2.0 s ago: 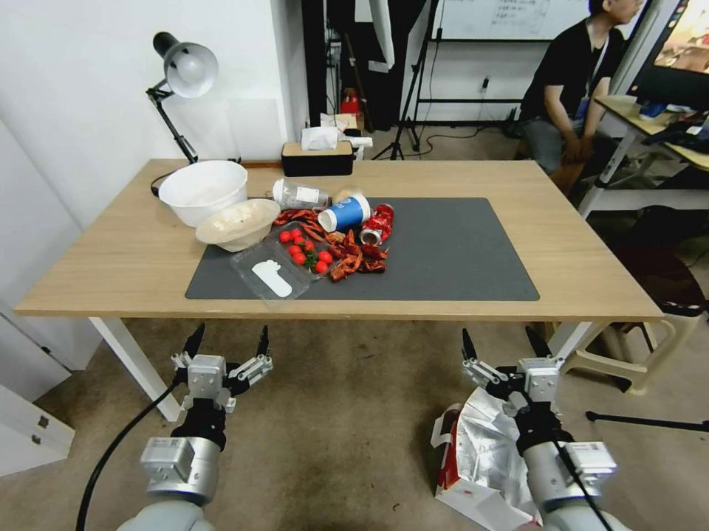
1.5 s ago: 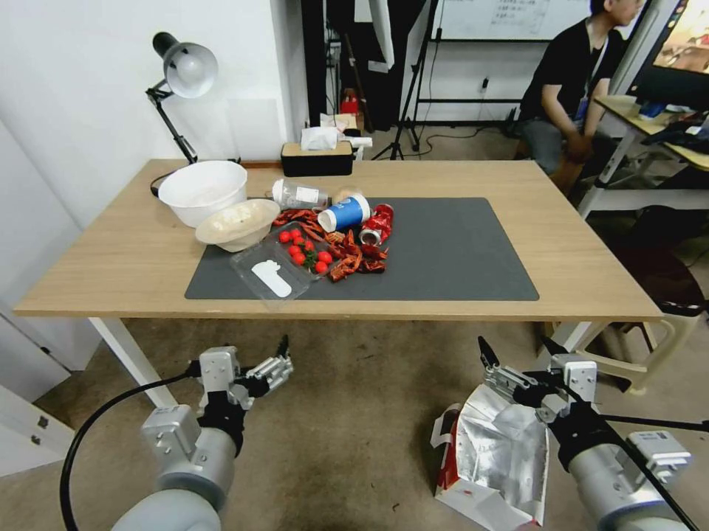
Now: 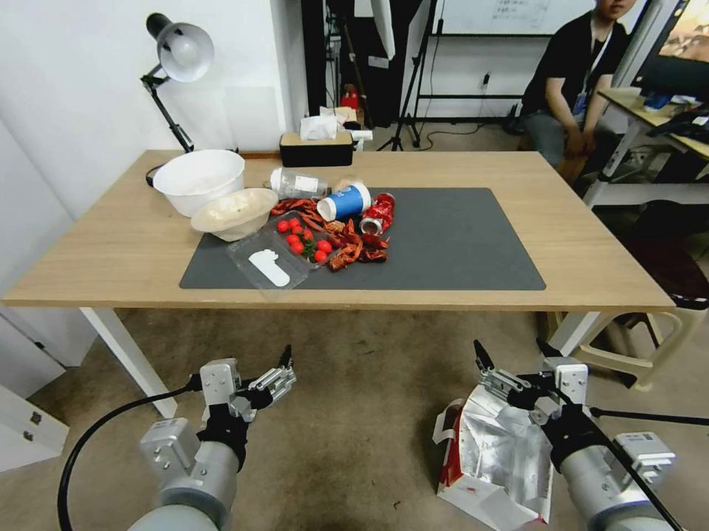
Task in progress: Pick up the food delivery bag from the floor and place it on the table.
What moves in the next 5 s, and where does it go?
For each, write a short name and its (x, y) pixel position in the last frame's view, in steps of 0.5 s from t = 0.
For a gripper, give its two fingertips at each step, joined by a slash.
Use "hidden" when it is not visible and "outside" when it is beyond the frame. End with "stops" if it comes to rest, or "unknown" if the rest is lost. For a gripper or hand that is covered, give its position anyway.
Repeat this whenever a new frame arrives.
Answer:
red and white delivery bag: (494, 459) (496, 457) (498, 455) (500, 453) (502, 450) (505, 446) (508, 443) (513, 440) (517, 436) (521, 433) (525, 430)
robot's left gripper: (235, 358)/(291, 346) (235, 353)/(290, 341) (234, 352)/(289, 340) (232, 350)/(287, 339) (227, 345)/(283, 335) stops

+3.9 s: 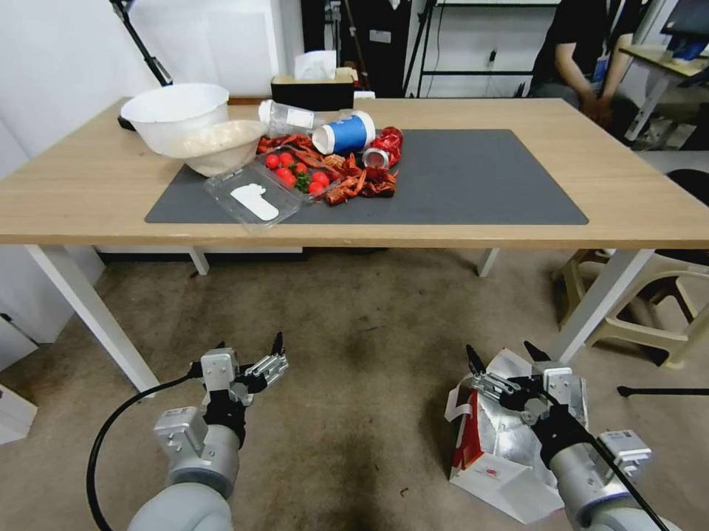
red and white delivery bag: (516, 437) (520, 434) (524, 431) (529, 428) (533, 424) (537, 421) (541, 418) (546, 415) stops

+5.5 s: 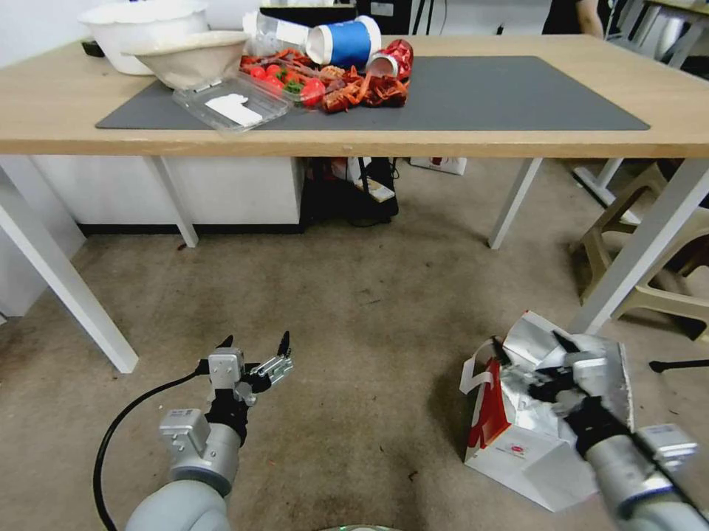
red and white delivery bag: (548, 414) (548, 414) (548, 414) (548, 414) (548, 414) (547, 412) (541, 401) (535, 391) (519, 387) (487, 393) (468, 394)
robot's left gripper: (234, 339)/(288, 334) (239, 335)/(293, 333) (239, 338)/(293, 338) (237, 338)/(291, 337) (227, 337)/(283, 335) (226, 339)/(283, 337) (224, 338)/(281, 335) (221, 337)/(278, 333) (217, 336)/(275, 332) (213, 337)/(270, 331) (211, 337)/(269, 330)
robot's right gripper: (531, 344)/(475, 349) (652, 328)/(587, 332) (673, 344)/(608, 347) (672, 349)/(610, 351) (650, 356)/(605, 357) (624, 360)/(612, 360) (612, 362)/(611, 362) (574, 312)/(574, 312) (522, 293)/(522, 293) (508, 301)/(508, 301) (514, 300)/(514, 301)

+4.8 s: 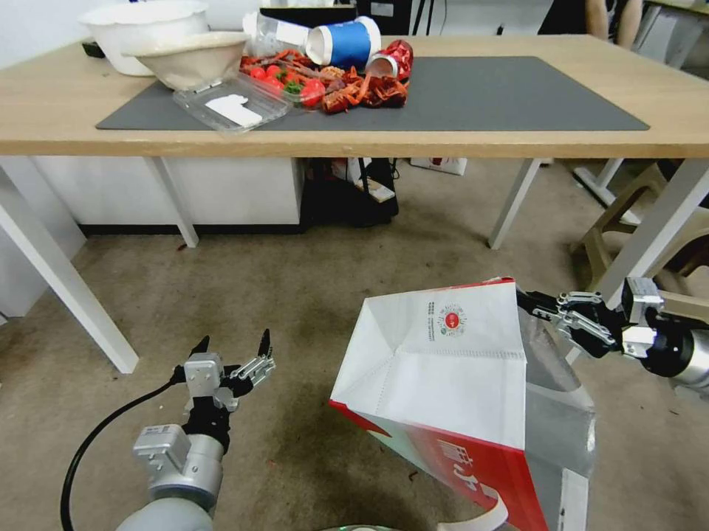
red and white delivery bag: (468, 396) (468, 391) (467, 399) (463, 403) (461, 400) (459, 405) (458, 409) stops
robot's right gripper: (512, 296)/(512, 296) (518, 307)/(518, 307) (518, 310)/(518, 310) (519, 311)/(519, 312) (517, 314)/(517, 315) (513, 321)/(513, 322) (512, 328)/(512, 329) stops

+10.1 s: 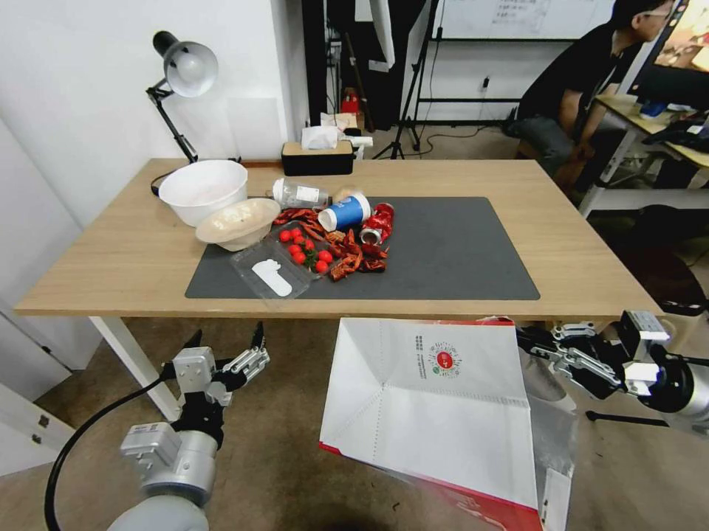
red and white delivery bag: (451, 417) (453, 416) (454, 398) (483, 277) (527, 183) (572, 201) (569, 199) (560, 205) (551, 210) (545, 206) (542, 196)
robot's right gripper: (507, 334)/(507, 334) (508, 333)/(508, 333) (542, 300)/(542, 300) (611, 147)/(611, 147) (631, 97)/(632, 97) (656, 81)/(656, 80) (652, 98)/(652, 98) (650, 118)/(649, 118) (648, 141)/(648, 141) (659, 133)/(659, 133) (640, 139)/(640, 139)

